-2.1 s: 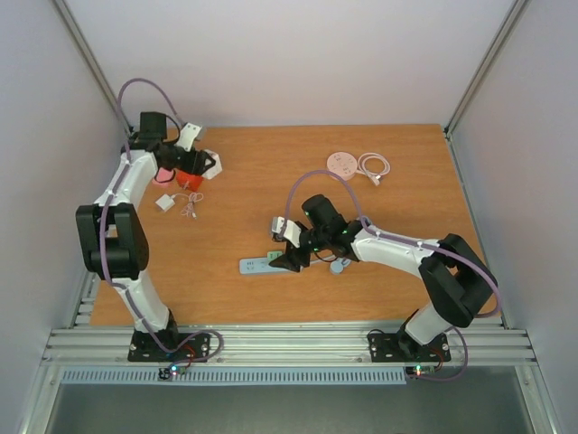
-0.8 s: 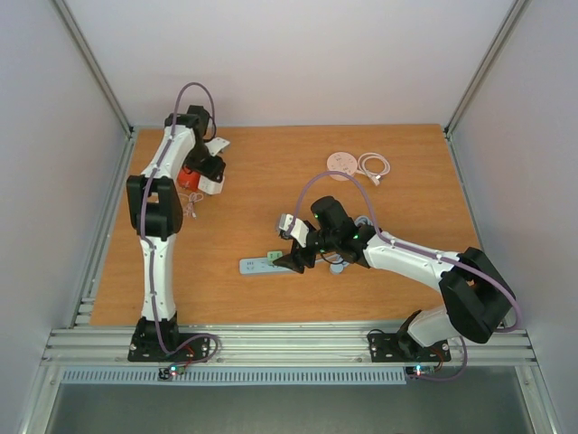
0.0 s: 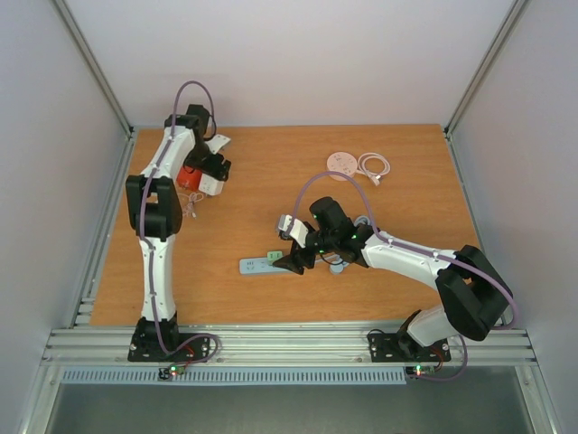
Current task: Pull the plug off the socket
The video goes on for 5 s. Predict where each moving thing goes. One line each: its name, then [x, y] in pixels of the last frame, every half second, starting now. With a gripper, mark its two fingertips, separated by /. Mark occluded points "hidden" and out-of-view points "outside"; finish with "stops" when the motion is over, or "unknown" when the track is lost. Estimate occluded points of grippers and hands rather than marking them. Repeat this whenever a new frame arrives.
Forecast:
light blue power strip: [270, 265] [270, 265] [270, 265] [270, 265] [270, 265] [270, 265] [270, 265] [270, 265] [270, 265] [266, 265] [258, 263]
robot's left gripper: [204, 169]/[226, 180] [203, 170]/[215, 176] [208, 179]/[217, 184] [211, 176]/[219, 181] [203, 161]/[226, 176] [207, 164]/[230, 182] [248, 218]/[258, 246] [268, 242]/[271, 266] [275, 253]/[276, 268] [270, 252]/[270, 260] [263, 252]/[263, 261]
robot's right gripper: [275, 269]/[275, 239] [275, 269]/[275, 239] [275, 269]/[275, 239] [275, 269]/[276, 238] [277, 266]/[279, 234] [288, 263]/[292, 229] [295, 272]/[298, 239] [295, 274]/[297, 241] [295, 276]/[296, 243] [290, 279]/[290, 247] [275, 281]/[272, 251]

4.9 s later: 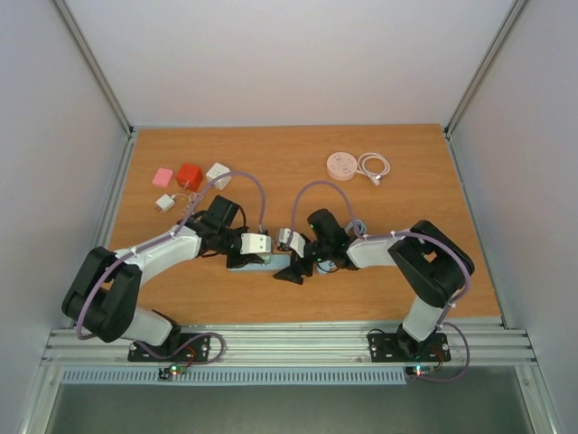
small green plug: [264, 257] [264, 257] [263, 257] [262, 256] [260, 257] [258, 259] [259, 259] [257, 256] [228, 235] [200, 234] [187, 237]
robot's left gripper: [263, 251]/[262, 260] [264, 253]/[263, 261] [264, 254]/[263, 263] [261, 252]/[261, 261] [261, 253]/[261, 261] [259, 256]/[259, 265] [260, 253]/[260, 261] [261, 253]/[261, 263] [234, 233]/[235, 240] [195, 230]/[199, 234] [182, 234]/[188, 237]
robot's right gripper: [275, 281]/[273, 250] [270, 279]/[267, 255] [270, 277]/[269, 261] [268, 276]/[266, 259] [268, 277]/[265, 261] [266, 278]/[264, 262] [266, 278]/[264, 262] [266, 276]/[264, 260] [266, 275]/[264, 260] [266, 275]/[264, 259] [267, 279]/[265, 255]

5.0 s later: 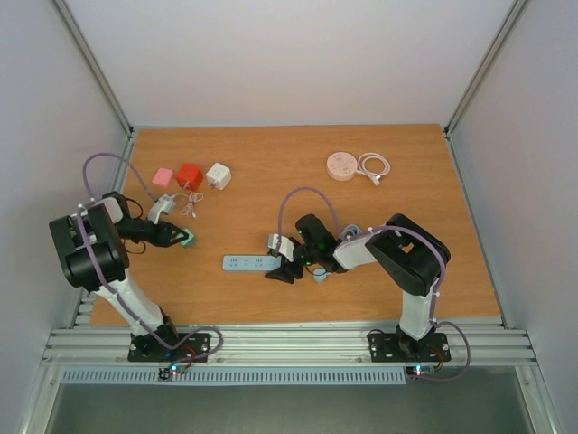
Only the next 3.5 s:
light blue power strip: [253, 263] [253, 263] [264, 256] [289, 238] [320, 221] [339, 210] [345, 207] [346, 206]
robot's left gripper: [180, 233]/[187, 236] [166, 222]/[184, 229] [157, 204]/[180, 215] [168, 200]/[192, 213] [171, 196]/[195, 209] [172, 196]/[196, 208] [164, 177]/[190, 190] [146, 137]/[177, 145]
robot's right gripper: [267, 279]/[265, 255] [268, 277]/[266, 254] [272, 269]/[271, 254] [305, 249]/[303, 234] [333, 229]/[333, 215] [356, 221]/[357, 206] [362, 205]/[367, 179] [363, 164]/[383, 134]

